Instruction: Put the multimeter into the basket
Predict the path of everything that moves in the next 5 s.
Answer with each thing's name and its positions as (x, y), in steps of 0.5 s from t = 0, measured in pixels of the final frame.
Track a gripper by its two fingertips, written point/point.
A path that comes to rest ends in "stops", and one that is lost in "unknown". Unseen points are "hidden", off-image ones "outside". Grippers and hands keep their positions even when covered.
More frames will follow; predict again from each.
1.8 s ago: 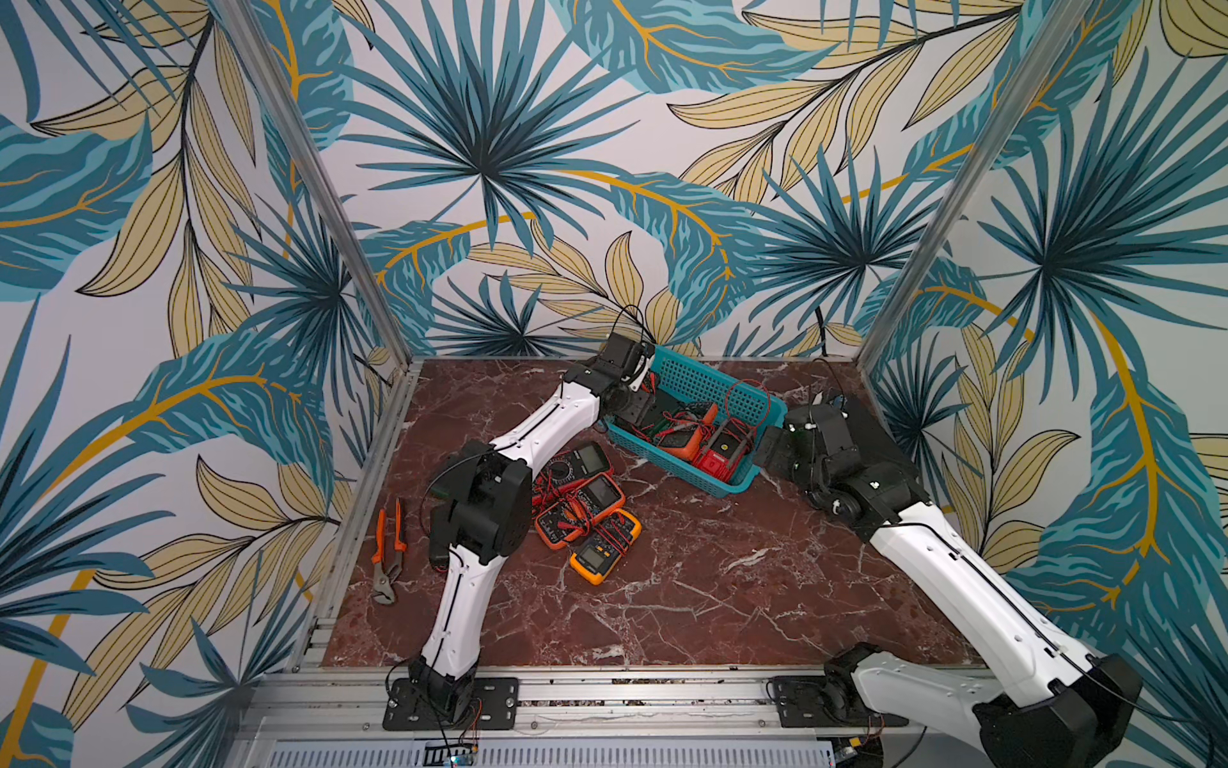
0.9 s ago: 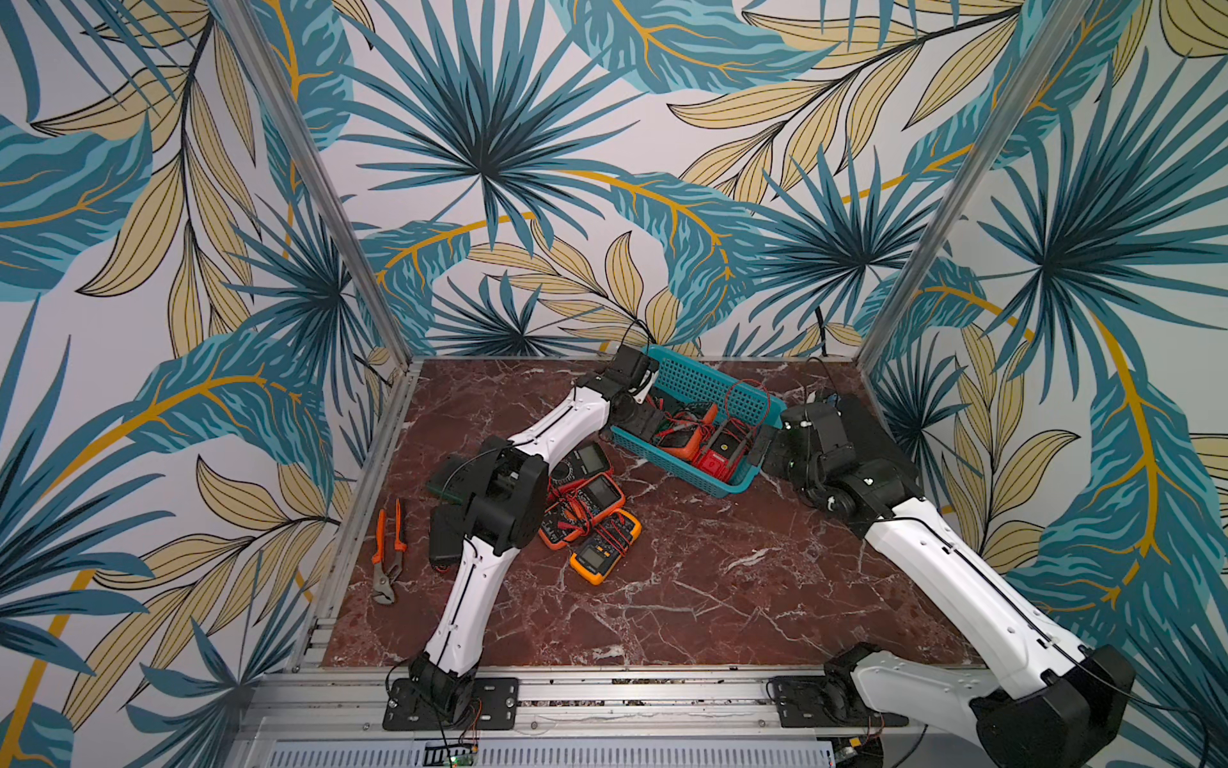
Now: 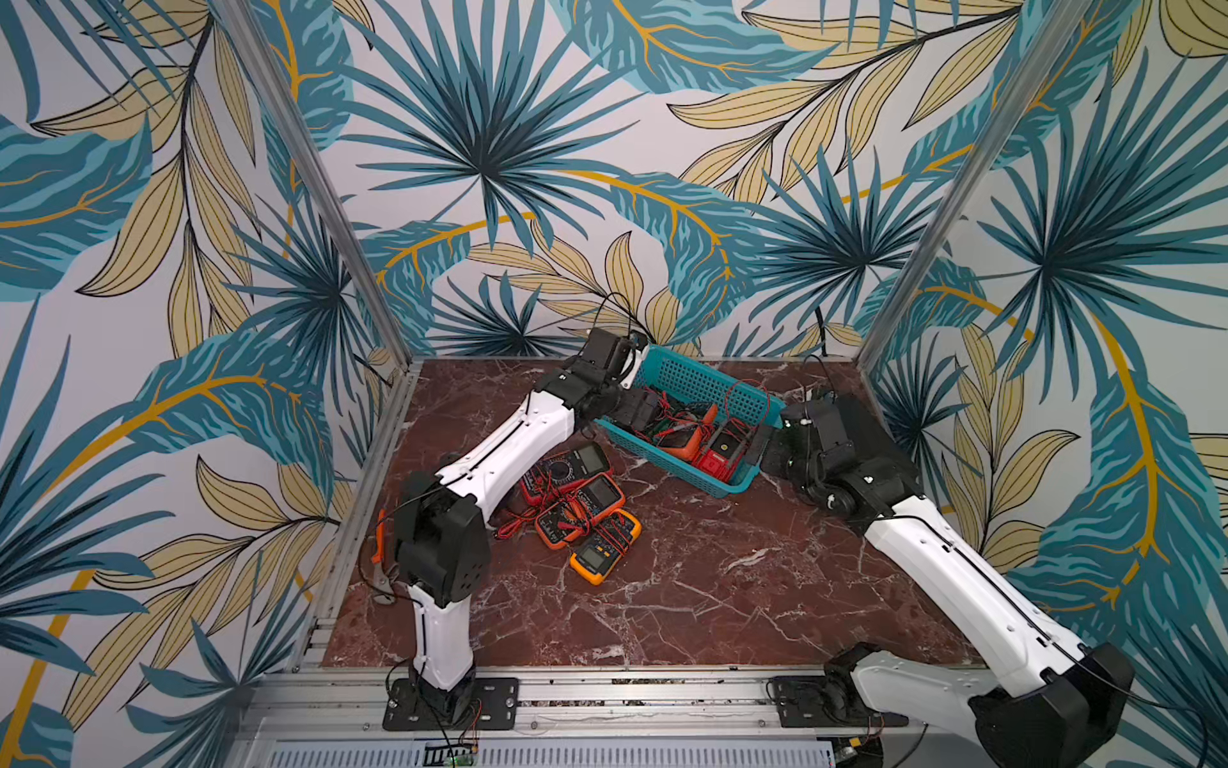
yellow multimeter: (604, 545) (604, 545) (604, 545) (604, 545) (606, 547) (611, 548) (620, 536) (639, 484) (700, 415) (725, 422) (728, 436)
robot's left gripper: (608, 386)/(650, 407) (571, 470)/(617, 486) (582, 515)/(627, 529) (584, 534)/(628, 546) (587, 549)/(629, 563) (599, 547)/(631, 560) (605, 545)/(637, 558) (619, 483)/(653, 496) (679, 408)/(712, 425) (706, 417)/(734, 437) (715, 429)/(742, 448)
robot's right gripper: (755, 437)/(808, 455) (755, 438)/(807, 455) (755, 439)/(808, 455) (755, 441)/(808, 457) (755, 441)/(808, 457) (756, 440)/(809, 457) (760, 445)/(814, 462) (782, 446)/(838, 467) (806, 442)/(863, 467) stops

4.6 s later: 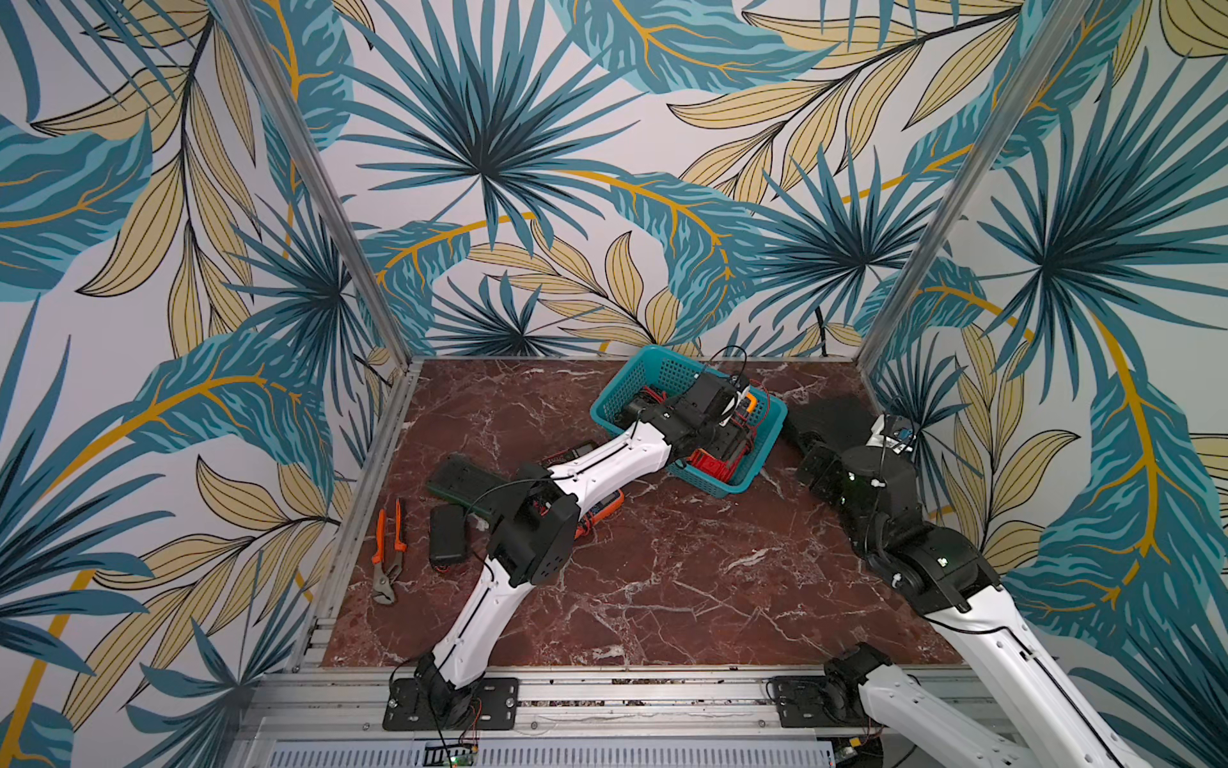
orange multimeter: (579, 511) (579, 511) (579, 511) (579, 511) (579, 511) (579, 511) (579, 511) (582, 512) (596, 516) (608, 518) (610, 518)
robot's left gripper: (711, 417)/(739, 437) (715, 432)/(742, 451) (715, 444)/(742, 461) (713, 442)/(752, 464) (685, 414)/(729, 431) (569, 451)/(615, 451) (543, 491)/(589, 491) (544, 508)/(589, 508) (558, 518)/(603, 518) (581, 526)/(624, 524) (507, 521)/(554, 505)
robot's right gripper: (812, 444)/(868, 470) (811, 445)/(867, 470) (799, 447)/(855, 470) (795, 444)/(850, 467) (779, 433)/(831, 451) (714, 443)/(759, 450) (713, 440)/(759, 447) (715, 438)/(763, 446) (716, 438)/(764, 446) (699, 457)/(745, 463) (632, 489)/(682, 489)

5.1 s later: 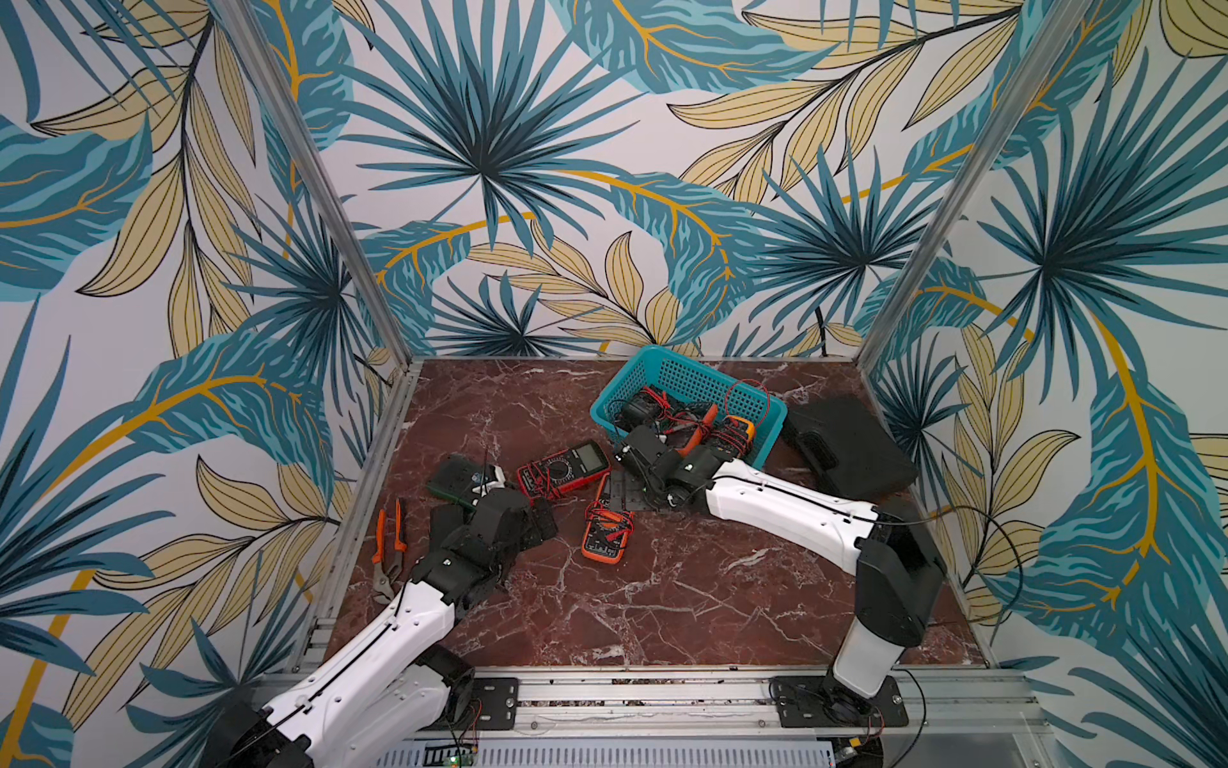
orange multimeter: (610, 518) (610, 518) (610, 518) (610, 518) (611, 518) (612, 518) (610, 517) (606, 506) (658, 411) (682, 412) (693, 422)
robot's left gripper: (500, 521)/(547, 505) (495, 535)/(544, 519) (507, 538)/(554, 524) (547, 534)/(594, 534) (585, 519)/(629, 526) (588, 519)/(633, 530) (590, 518)/(627, 529) (579, 504)/(619, 519) (628, 400)/(670, 417) (661, 409)/(695, 425) (671, 420)/(704, 435)
robot's right gripper: (616, 492)/(666, 491) (597, 496)/(645, 494) (596, 494)/(642, 497) (596, 483)/(644, 487) (635, 444)/(683, 455) (652, 440)/(701, 452) (664, 437)/(714, 450) (726, 424)/(779, 443) (749, 424)/(803, 444) (765, 422)/(821, 444) (756, 424)/(812, 445)

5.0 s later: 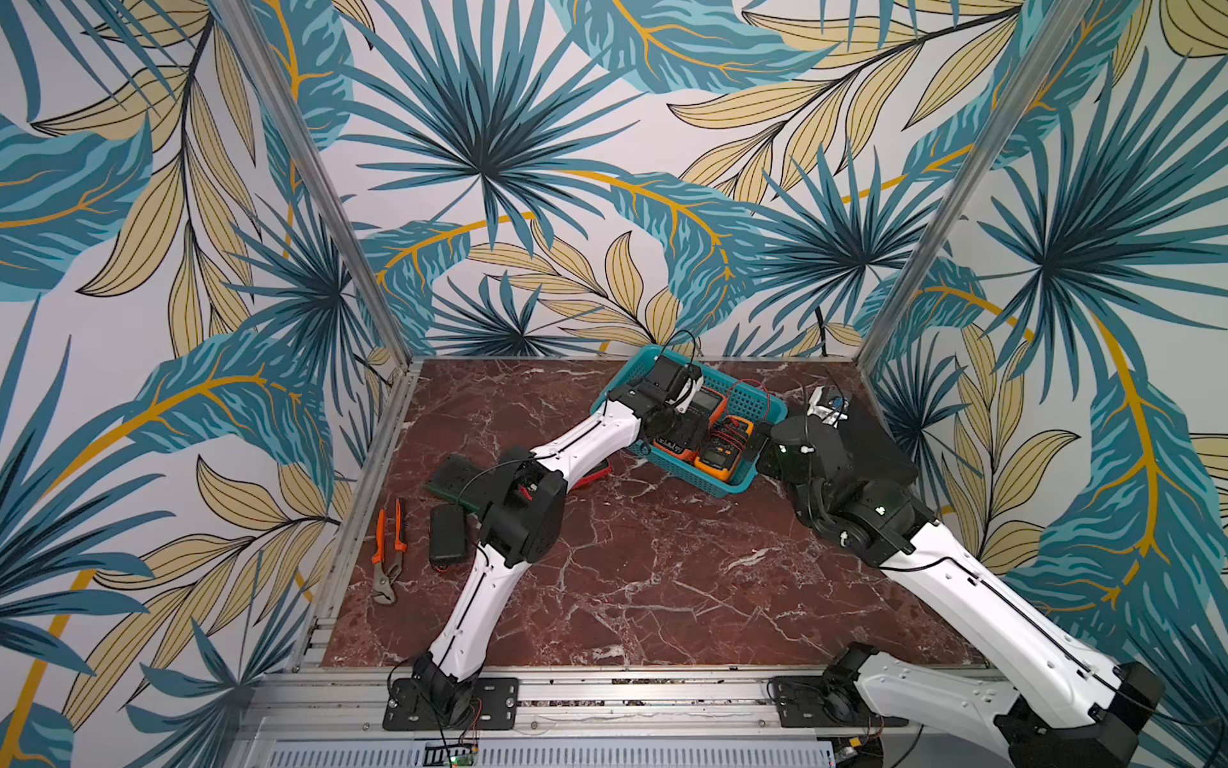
robot's left gripper: (671, 420)/(704, 434) (671, 424)/(706, 437) (671, 427)/(711, 444) (670, 416)/(712, 432) (626, 409)/(670, 425) (532, 432)/(574, 451) (538, 463)/(569, 491) (539, 455)/(567, 486) (541, 451)/(565, 483) (542, 460)/(564, 491) (540, 463)/(564, 492)

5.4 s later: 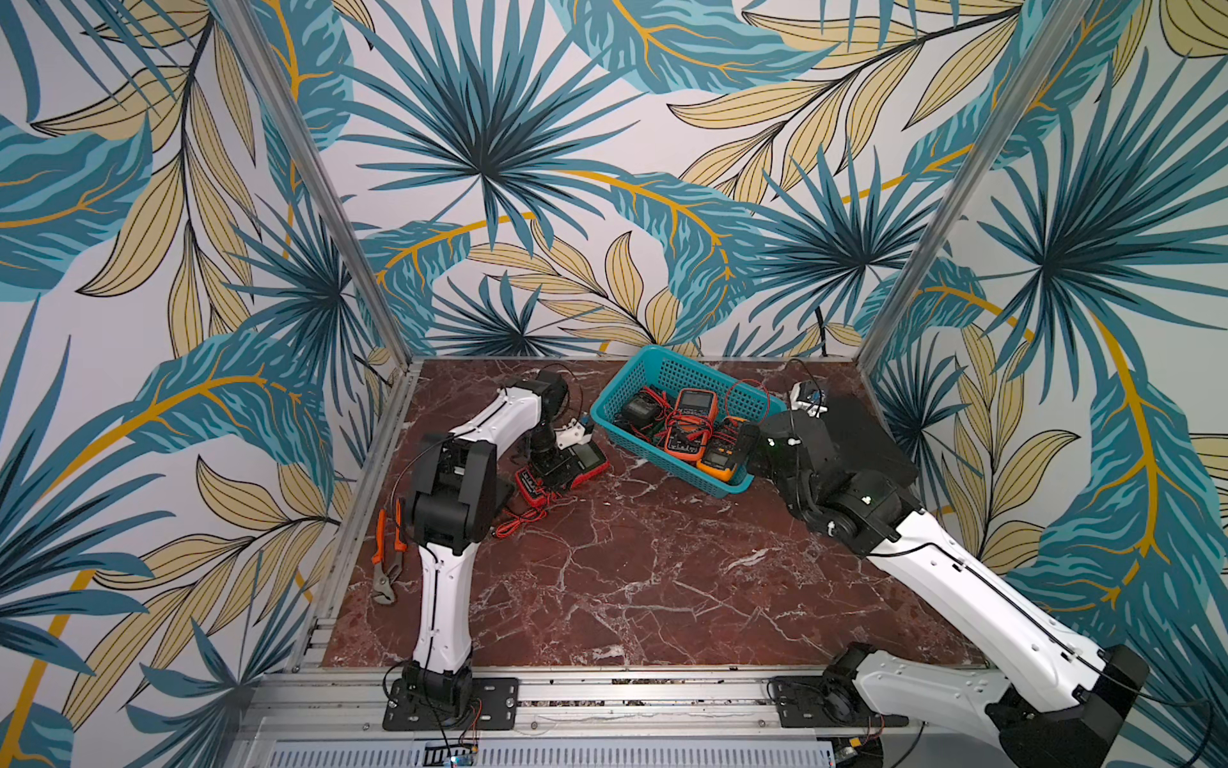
red multimeter: (562, 470) (555, 456) (547, 442) (562, 424) (610, 398) (641, 381) (641, 386) stops
robot's left gripper: (538, 464)/(564, 492) (536, 467)/(560, 496) (527, 455)/(556, 482) (533, 413)/(571, 431) (601, 384)/(640, 399) (623, 383)/(661, 395) (623, 394)/(660, 406) stops
robot's right gripper: (744, 427)/(801, 441) (745, 427)/(802, 441) (749, 425)/(806, 439) (747, 426)/(804, 439) (735, 426)/(792, 437) (727, 423)/(783, 434) (726, 424)/(782, 434) (725, 424)/(781, 434) (725, 424)/(780, 435) (715, 388)/(748, 394) (658, 369)/(671, 375)

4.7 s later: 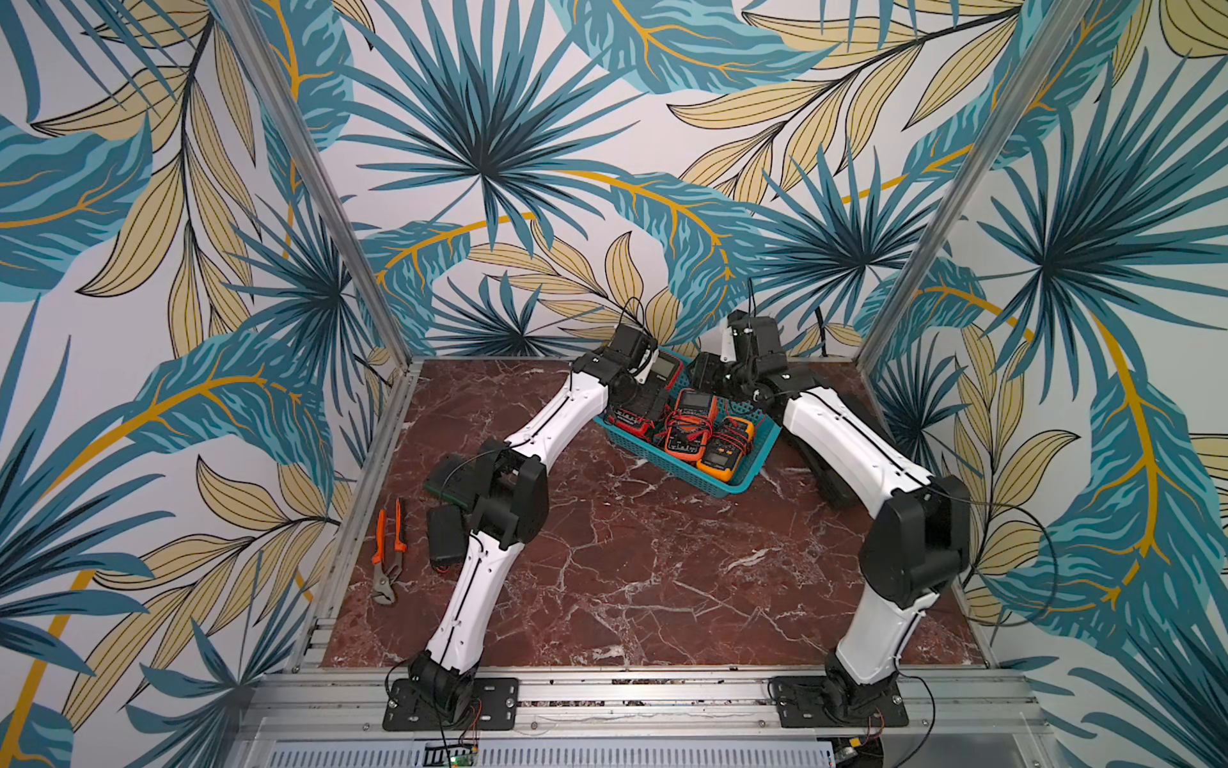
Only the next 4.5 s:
robot's left gripper: (624, 392)/(663, 407) (625, 392)/(664, 407) (626, 394)/(664, 408) (625, 369)/(667, 382) (553, 386)/(601, 390) (429, 476)/(479, 453) (400, 521)/(441, 485) (446, 506)/(483, 474) (491, 499)/(528, 473) (407, 530)/(442, 487)
robot's right gripper: (686, 369)/(708, 375) (647, 369)/(657, 375) (647, 374)/(657, 379) (655, 376)/(665, 380) (655, 376)/(670, 382) (660, 350)/(689, 359) (649, 387)/(684, 386) (645, 395)/(682, 390) (639, 415)/(674, 408) (648, 431)/(683, 423)

